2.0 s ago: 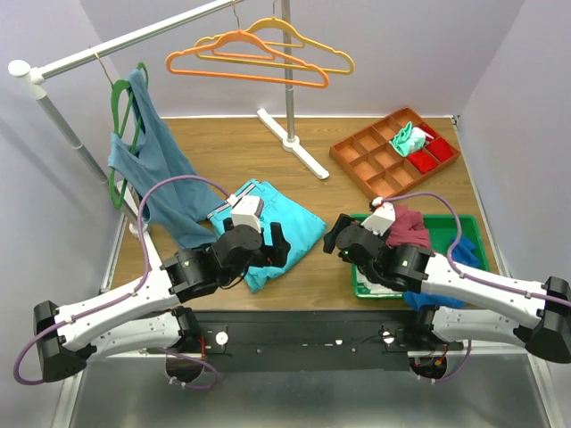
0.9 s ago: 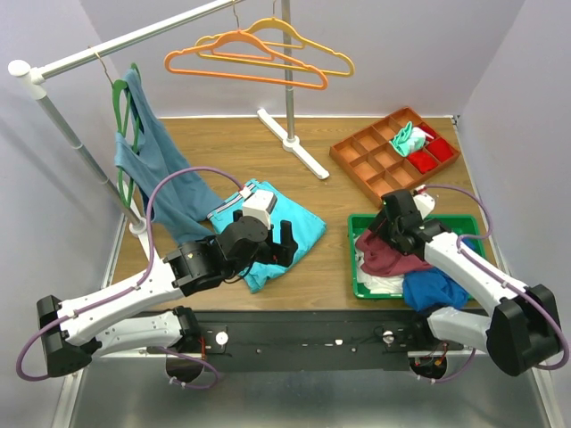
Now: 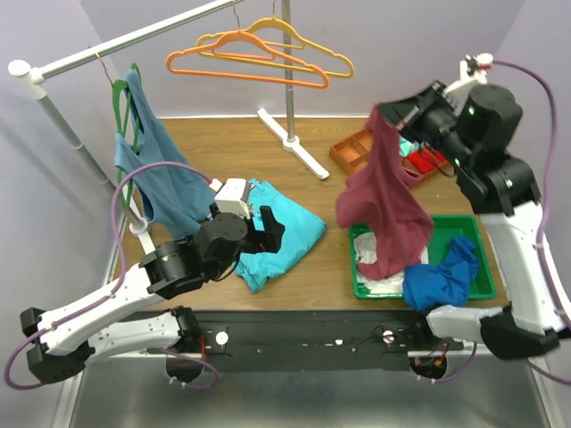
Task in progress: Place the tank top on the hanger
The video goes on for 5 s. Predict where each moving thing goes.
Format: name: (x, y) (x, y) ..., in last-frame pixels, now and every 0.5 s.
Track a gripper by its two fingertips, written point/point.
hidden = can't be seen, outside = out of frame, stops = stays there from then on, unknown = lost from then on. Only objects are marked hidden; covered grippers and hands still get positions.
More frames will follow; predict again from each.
maroon tank top: (385, 196) (335, 187) (321, 209) (320, 229) (319, 231) (319, 232) (323, 213) (295, 156) (279, 166) (283, 218) (284, 230)
robot's left gripper: (251, 223)/(282, 226) (227, 204)/(260, 201) (246, 233)/(267, 231) (284, 201)/(303, 201) (298, 184)/(318, 190) (304, 197)/(305, 198) (282, 162)/(282, 162) (228, 99)/(228, 99) (212, 75)/(212, 75) (241, 190)/(241, 190) (238, 209)/(257, 207)
robot's right gripper: (380, 106)/(380, 106) (341, 66)/(341, 66) (347, 243)/(347, 243) (354, 251)/(354, 251) (358, 251)/(358, 251) (358, 248)/(358, 248) (363, 227)/(363, 227) (371, 102)/(371, 102) (357, 58)/(357, 58) (342, 206)/(342, 206) (340, 194)/(352, 197)

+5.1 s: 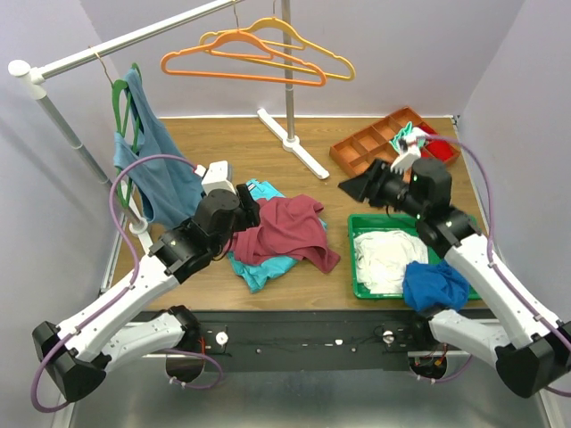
robot's left gripper: (238, 207)/(258, 204) (240, 207)/(260, 205) (237, 208)/(257, 209) (235, 208)/(255, 210) (234, 210)/(255, 211) stops
robot's right gripper: (340, 184)/(352, 186) (314, 85)/(329, 82) (310, 88)/(327, 82) (305, 84)/(322, 76) (302, 83)/(320, 73) (320, 74)/(336, 65) (313, 70)/(328, 60) (310, 73)/(321, 66) (299, 91)/(307, 85) (281, 90)/(291, 81) (284, 91)/(287, 88)

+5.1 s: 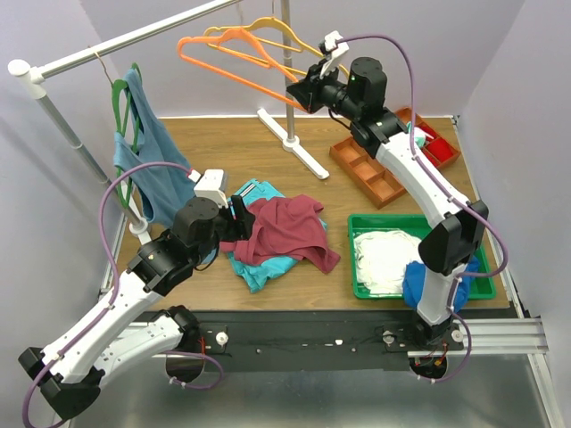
orange hanger: (244, 64) (260, 61) (271, 64) (279, 61) (279, 56) (285, 69) (307, 132) (324, 212) (342, 229) (344, 235) (336, 241)
yellow hanger: (277, 48) (281, 50) (285, 52) (286, 54) (282, 55) (284, 58) (289, 58) (285, 57) stops
robot's left gripper: (232, 214)/(254, 215) (233, 214)/(254, 215) (233, 214)/(254, 216) (233, 214)/(254, 215) (234, 214)/(255, 215) (235, 217)/(256, 216) (236, 252)/(254, 248) (238, 252)/(256, 249) (240, 234)/(259, 231) (246, 238)/(259, 237) (253, 233)/(253, 233)
robot's right gripper: (289, 87)/(289, 87) (298, 84)/(298, 84) (308, 90)/(308, 90) (314, 87)/(314, 87) (312, 77)/(312, 77) (323, 98)/(323, 98) (349, 173)/(349, 173) (366, 236)/(366, 236) (379, 251)/(379, 251) (380, 255)/(380, 255) (376, 259)/(376, 259)

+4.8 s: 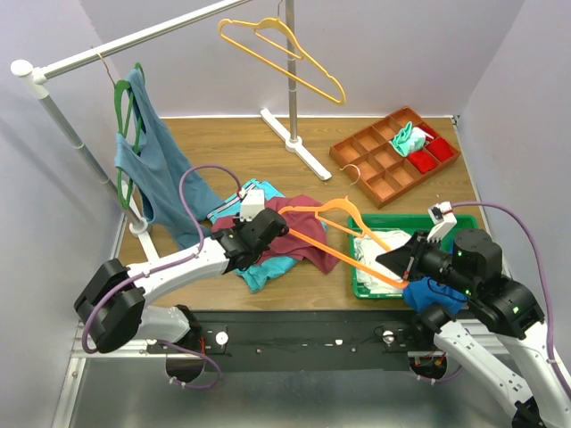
orange hanger: (342, 236) (330, 245) (322, 247) (319, 243) (305, 247) (298, 243) (291, 239) (286, 236) (278, 236) (271, 240) (270, 242)
robot's left gripper: (250, 236)/(258, 236) (252, 231)/(252, 231) (251, 226)/(251, 226) (249, 222)/(249, 222) (249, 222)/(249, 222) (249, 221)/(249, 221) (256, 213)/(256, 213) (258, 212)/(258, 212) (257, 210)/(257, 210) (258, 207)/(261, 207) (264, 199)/(276, 199)
robot's right gripper: (378, 256)/(378, 256) (371, 264)/(371, 264) (360, 265)/(360, 265) (364, 260)/(364, 260) (350, 263)/(350, 263) (349, 255)/(349, 255) (337, 254)/(337, 254) (330, 251)/(330, 251) (323, 251)/(323, 251) (314, 254)/(314, 254) (312, 254)/(312, 254)

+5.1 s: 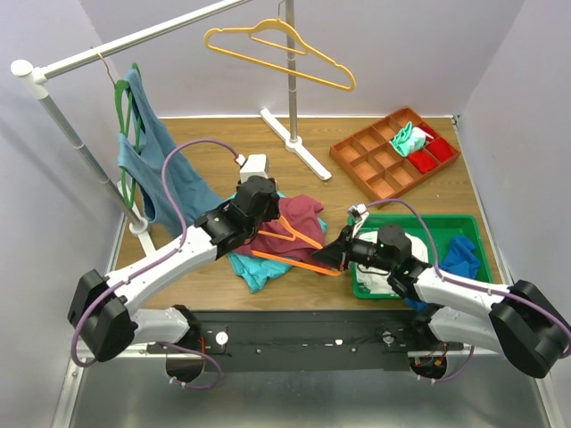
orange hanger: (270, 242) (271, 242) (270, 243) (268, 243) (268, 243) (268, 240) (265, 233) (263, 231) (262, 230) (263, 229) (270, 225)
robot's left gripper: (264, 201)/(277, 200) (272, 201)/(272, 201) (269, 205)/(269, 205) (267, 205)/(267, 205) (267, 205)/(267, 205) (264, 202)/(264, 202) (255, 195)/(255, 195) (252, 195)/(252, 195) (252, 194)/(252, 194) (251, 194)/(251, 194) (259, 196)/(259, 196)
robot's right gripper: (312, 254)/(312, 254) (313, 253)/(313, 253) (324, 244)/(332, 242) (326, 244)/(335, 244) (320, 259)/(330, 258) (331, 245)/(331, 245) (340, 243)/(340, 243) (341, 237)/(341, 237) (341, 235)/(341, 235) (322, 226)/(322, 226) (306, 214)/(306, 214)

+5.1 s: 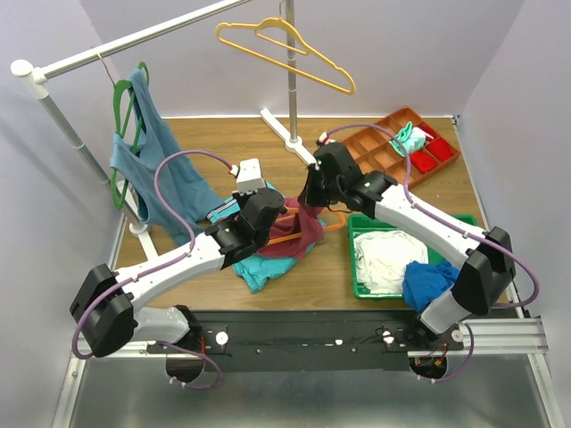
maroon tank top: (282, 227) (278, 227) (278, 221) (278, 210) (274, 215) (272, 220) (272, 221) (272, 221) (272, 219) (267, 200) (260, 177)
orange hanger: (272, 224) (273, 220) (274, 201) (271, 162) (269, 172) (265, 185) (266, 185) (269, 185) (271, 181) (264, 151) (249, 119)
robot's left gripper: (260, 192)/(260, 192) (263, 189)/(263, 189) (264, 169)/(264, 169) (269, 102)/(269, 102) (279, 127)/(279, 127) (272, 141)/(272, 141) (273, 143)/(273, 143) (276, 142)/(276, 142) (269, 139)/(285, 143) (226, 145)/(264, 151) (187, 164)/(221, 167)
robot's right gripper: (300, 199)/(300, 199) (300, 193)/(300, 193) (303, 181)/(322, 176) (315, 152)/(332, 140) (323, 145)/(339, 130) (310, 183)/(320, 171) (307, 197)/(315, 185) (303, 210)/(309, 199) (308, 201)/(308, 201) (296, 169)/(296, 169) (257, 123)/(257, 123)

